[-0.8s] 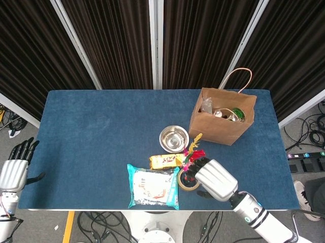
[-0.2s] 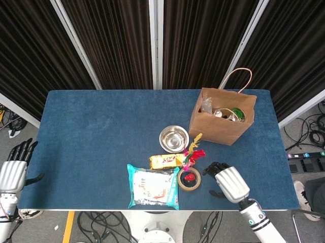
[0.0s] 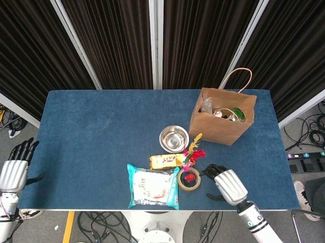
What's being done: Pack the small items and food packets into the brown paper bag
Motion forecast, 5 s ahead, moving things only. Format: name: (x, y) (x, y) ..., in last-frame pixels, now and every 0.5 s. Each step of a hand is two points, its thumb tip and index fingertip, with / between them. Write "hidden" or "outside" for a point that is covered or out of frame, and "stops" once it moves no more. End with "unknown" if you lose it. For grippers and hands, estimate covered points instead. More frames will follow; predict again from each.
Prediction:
teal and white snack bag: (153, 187) (153, 187) (153, 187) (153, 187) (153, 187) (153, 187) (153, 186) (153, 182) (150, 173) (146, 163) (143, 157)
colourful feather shuttlecock: (192, 153) (192, 153) (192, 153) (192, 153) (192, 153) (191, 154) (191, 156) (202, 173) (202, 178) stops
left robot hand: (44, 174)/(39, 141) (43, 173)/(36, 141) (41, 175)/(34, 142) (40, 176)/(31, 143) (40, 176)/(31, 143) (38, 176)/(29, 144) (36, 177)/(26, 145) (35, 178)/(25, 146) (40, 177)/(30, 144) stops
right robot hand: (207, 195)/(200, 175) (177, 193)/(166, 174) (156, 197)/(139, 174) (155, 202)/(136, 178) (158, 199)/(140, 172) (157, 200)/(138, 172) (155, 196)/(142, 173) (154, 189)/(143, 169) (150, 178)/(141, 160) (148, 168)/(139, 150) (147, 162)/(138, 145)
human hand: outside outside outside (7, 145)/(11, 144) (2, 136)/(5, 136) (1, 124)/(5, 124) (4, 131)/(8, 132) (5, 142)/(9, 142) (1, 137)/(4, 137) (1, 125)/(4, 126) (1, 129)/(5, 131)

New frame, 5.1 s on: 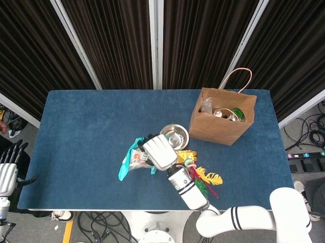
teal and white snack bag: (143, 156) (141, 142) (151, 106) (189, 69) (220, 69) (222, 79) (220, 86) (217, 94) (221, 105) stops
left robot hand: (38, 176)/(28, 143) (39, 175)/(29, 142) (41, 172)/(32, 140) (43, 171)/(35, 139) (45, 171)/(37, 138) (45, 171)/(37, 138) (44, 171)/(36, 139) (44, 172)/(36, 139) (44, 172)/(35, 139) (44, 171)/(36, 138) (46, 171)/(38, 138)
right robot hand: (146, 161)/(138, 144) (147, 149)/(138, 130) (158, 117)/(150, 96) (196, 85)/(192, 59) (224, 82)/(226, 58) (228, 90)/(232, 68) (225, 96)/(230, 77) (223, 97)/(227, 79) (223, 96)/(228, 72) (224, 96)/(229, 68) (255, 137)/(259, 112)

